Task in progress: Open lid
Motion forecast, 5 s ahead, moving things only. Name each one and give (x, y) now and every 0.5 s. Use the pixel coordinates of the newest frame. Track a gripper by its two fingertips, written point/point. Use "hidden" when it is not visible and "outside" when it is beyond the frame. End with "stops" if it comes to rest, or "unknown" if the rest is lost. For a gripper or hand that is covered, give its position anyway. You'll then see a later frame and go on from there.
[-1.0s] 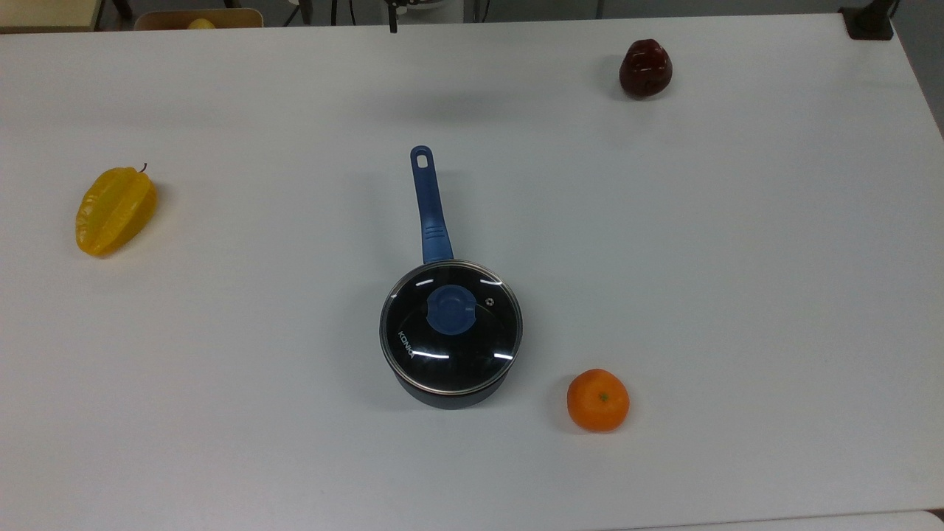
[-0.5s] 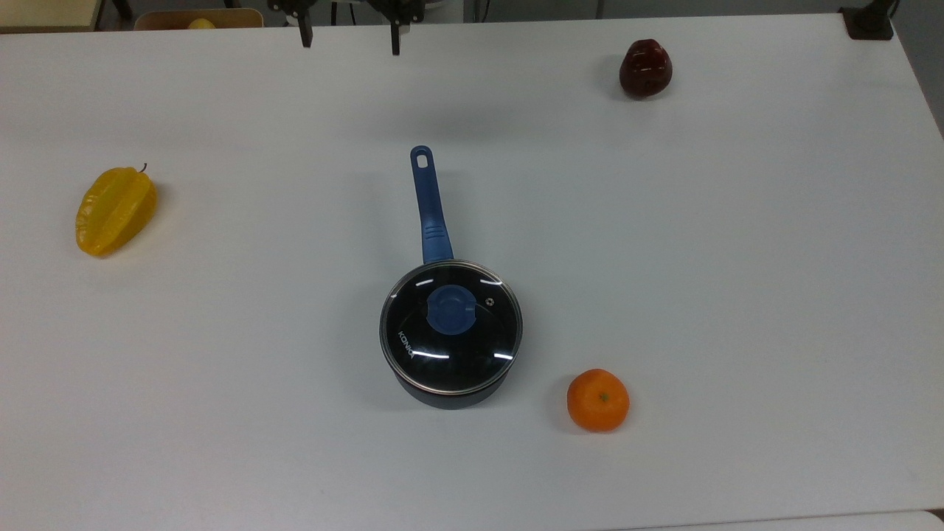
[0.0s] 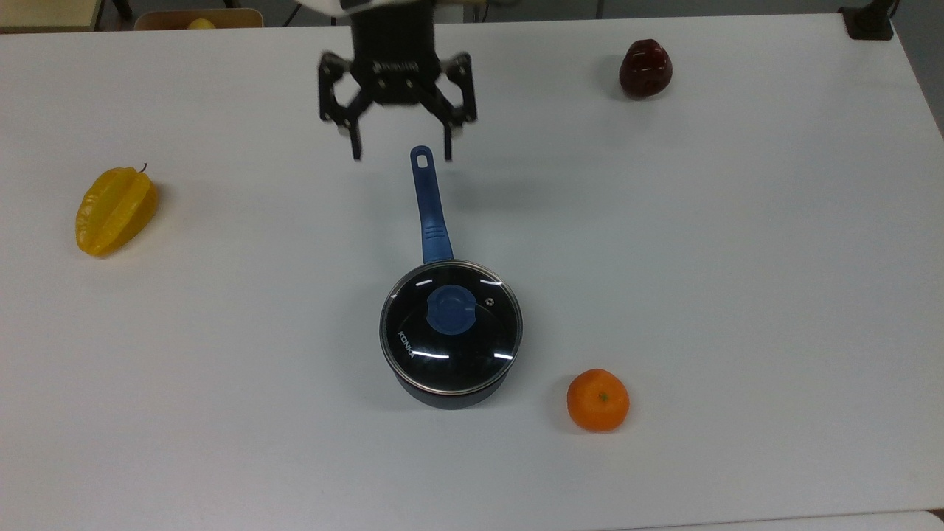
glass lid with blue knob: (451, 327) (451, 327) (451, 327) (451, 327) (451, 324) (420, 290) (334, 218) (315, 204) (324, 213) (328, 216) (332, 214)
gripper: (359, 154)/(441, 155) (407, 260)/(486, 257) (412, 305)/(487, 300) (422, 314)/(479, 311) (429, 316)/(478, 313) (411, 278)/(463, 277) (296, 197)/(342, 205) (289, 188)/(330, 197) (301, 197)/(341, 205) (307, 192)/(348, 201) (286, 154)/(351, 169)

